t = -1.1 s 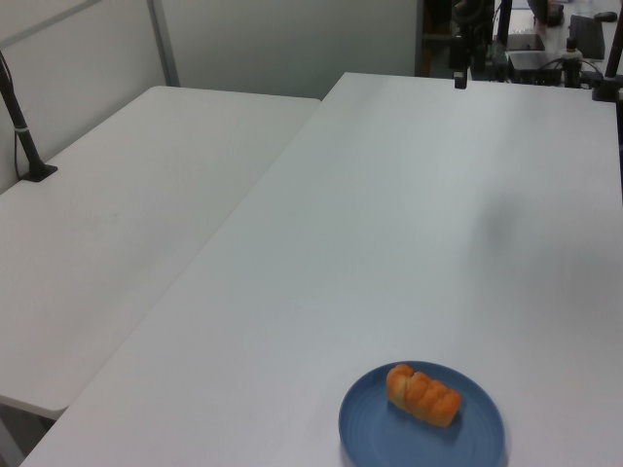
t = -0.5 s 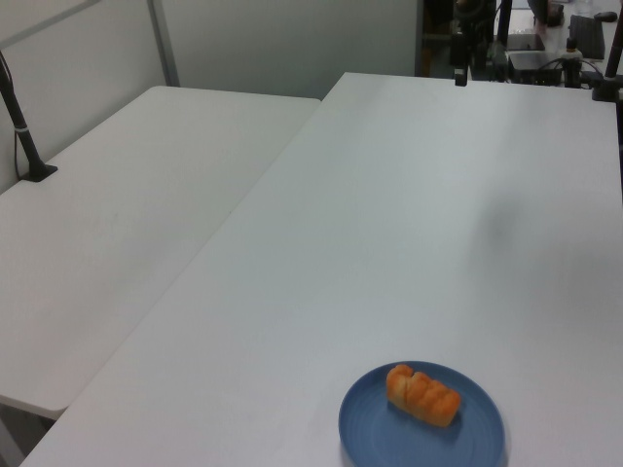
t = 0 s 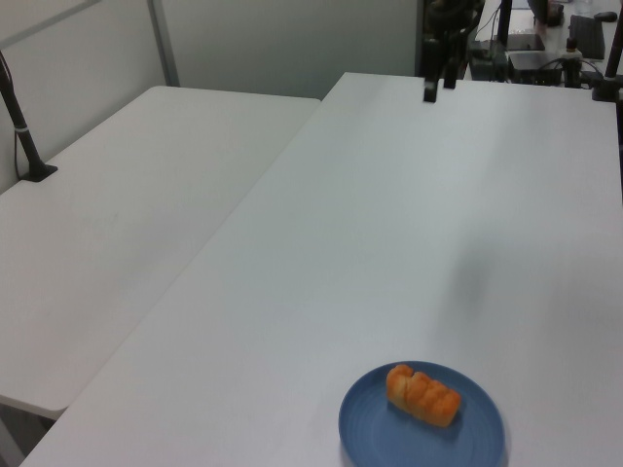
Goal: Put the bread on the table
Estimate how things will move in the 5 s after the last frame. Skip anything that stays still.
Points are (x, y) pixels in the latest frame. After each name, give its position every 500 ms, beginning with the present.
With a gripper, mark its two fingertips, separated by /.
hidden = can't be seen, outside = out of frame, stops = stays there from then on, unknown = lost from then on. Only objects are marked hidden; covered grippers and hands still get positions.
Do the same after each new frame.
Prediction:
golden bread roll: (423, 396) (423, 396) (423, 396) (423, 397) (419, 406) (416, 316) (436, 165) (445, 117) (444, 118) (435, 120) (431, 122)
gripper: (448, 91)/(429, 103) (408, 186)/(383, 202) (410, 309)/(384, 342) (415, 370)/(390, 407) (407, 398)/(403, 405) (393, 312)/(390, 316) (424, 165)/(422, 167) (436, 114)/(435, 115) (437, 113)/(436, 115) (430, 114)/(430, 116) (423, 116)/(418, 130)

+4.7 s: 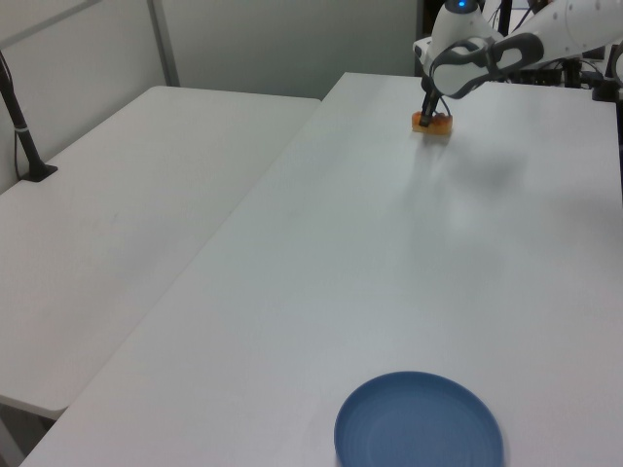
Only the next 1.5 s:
gripper: (426, 119)/(424, 124) (423, 112)/(416, 132) (427, 79)/(413, 100) (458, 74)/(438, 89)

